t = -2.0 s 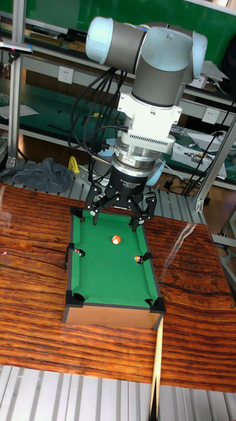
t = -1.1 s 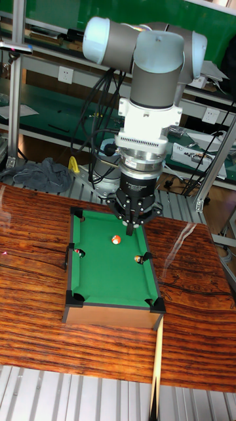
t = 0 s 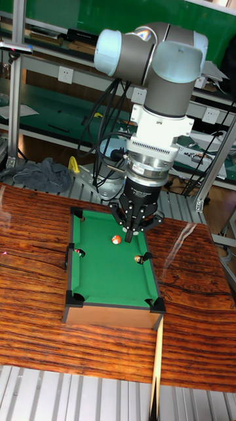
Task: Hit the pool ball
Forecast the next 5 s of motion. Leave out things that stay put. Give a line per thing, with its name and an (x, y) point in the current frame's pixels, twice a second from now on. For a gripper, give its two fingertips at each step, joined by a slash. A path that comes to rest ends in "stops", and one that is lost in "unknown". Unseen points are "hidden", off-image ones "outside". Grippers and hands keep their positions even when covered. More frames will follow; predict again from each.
black two-finger gripper: (126, 241)/(129, 242) (127, 241)/(130, 242) (128, 242)/(131, 243) (128, 243)/(131, 244) (131, 245)/(134, 246) (137, 248)/(140, 249) (142, 255)/(146, 255) (150, 274)/(153, 274) (155, 292)/(158, 292) (153, 305)/(156, 306) (154, 316)/(157, 317)

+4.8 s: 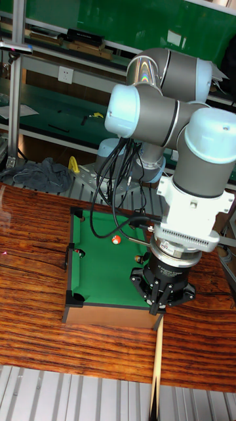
black two-finger gripper: (151, 314)/(155, 314) (158, 320)/(162, 321) (165, 327)/(169, 328) (170, 337)/(175, 339) (164, 362)/(177, 367) (158, 388)/(179, 395) (153, 397)/(177, 405) (149, 396)/(172, 403) (149, 396)/(172, 402) (150, 397)/(173, 402) (151, 398)/(173, 401)

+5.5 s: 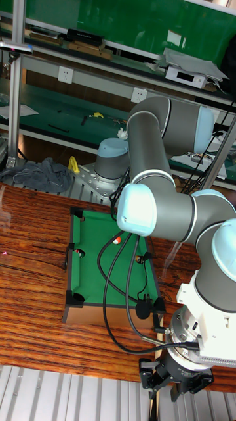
wooden cue stick with black handle: (157, 371) (157, 371) (157, 371) (157, 371) (157, 371) (158, 371) (159, 372) (159, 373) (160, 373) (161, 374) (162, 375)
black two-finger gripper: (152, 398)/(174, 401) (152, 404)/(174, 406) (152, 410)/(175, 412) (152, 415)/(174, 417) (150, 418)/(171, 420) outside outside outside outside outside outside

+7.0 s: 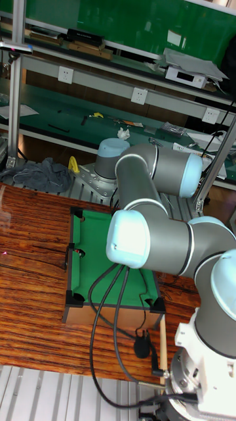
wooden cue stick with black handle: (164, 377) (163, 380) (162, 376) (169, 368) (169, 365) (169, 363) (168, 361) (167, 361) (160, 362) (150, 363) (144, 361)
miniature green pool table: (112, 270) (109, 270) (105, 269) (103, 269) stops
black two-finger gripper: outside outside outside (166, 409)/(178, 408) (168, 400)/(181, 399) (167, 395)/(181, 396) (166, 392)/(180, 393) (164, 391)/(178, 392) (158, 394)/(173, 395) (148, 396)/(163, 396) (143, 394)/(158, 394)

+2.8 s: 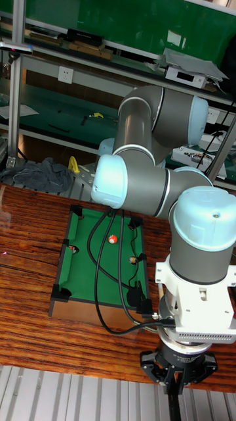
wooden cue stick with black handle: (169, 362) (168, 360) (165, 361) (154, 362) (145, 363) (142, 359) (139, 355) (138, 351) (137, 347) (137, 344) (136, 343)
black two-finger gripper: (166, 394)/(180, 394) (164, 390)/(179, 391) (162, 394)/(177, 394) (152, 395)/(167, 396) (144, 396)/(158, 396) (142, 391)/(157, 391) (140, 386)/(155, 386) (139, 382)/(154, 382) (138, 378)/(152, 378) (137, 375)/(151, 375) (136, 373)/(150, 373)

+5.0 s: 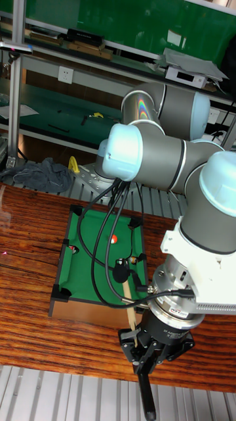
wooden cue stick with black handle: (136, 343) (140, 342) (143, 341) (149, 338) (156, 332) (153, 329) (151, 325) (150, 321) (148, 317) (147, 313) (146, 309)
black two-finger gripper: (136, 373)/(150, 373) (141, 371)/(155, 371) (146, 369)/(161, 369) (152, 364)/(166, 364) (160, 356)/(175, 357) (158, 352)/(172, 353) (156, 348)/(170, 349) (155, 344)/(168, 345) (154, 340)/(167, 341) (153, 336)/(166, 336) (153, 331)/(166, 331)

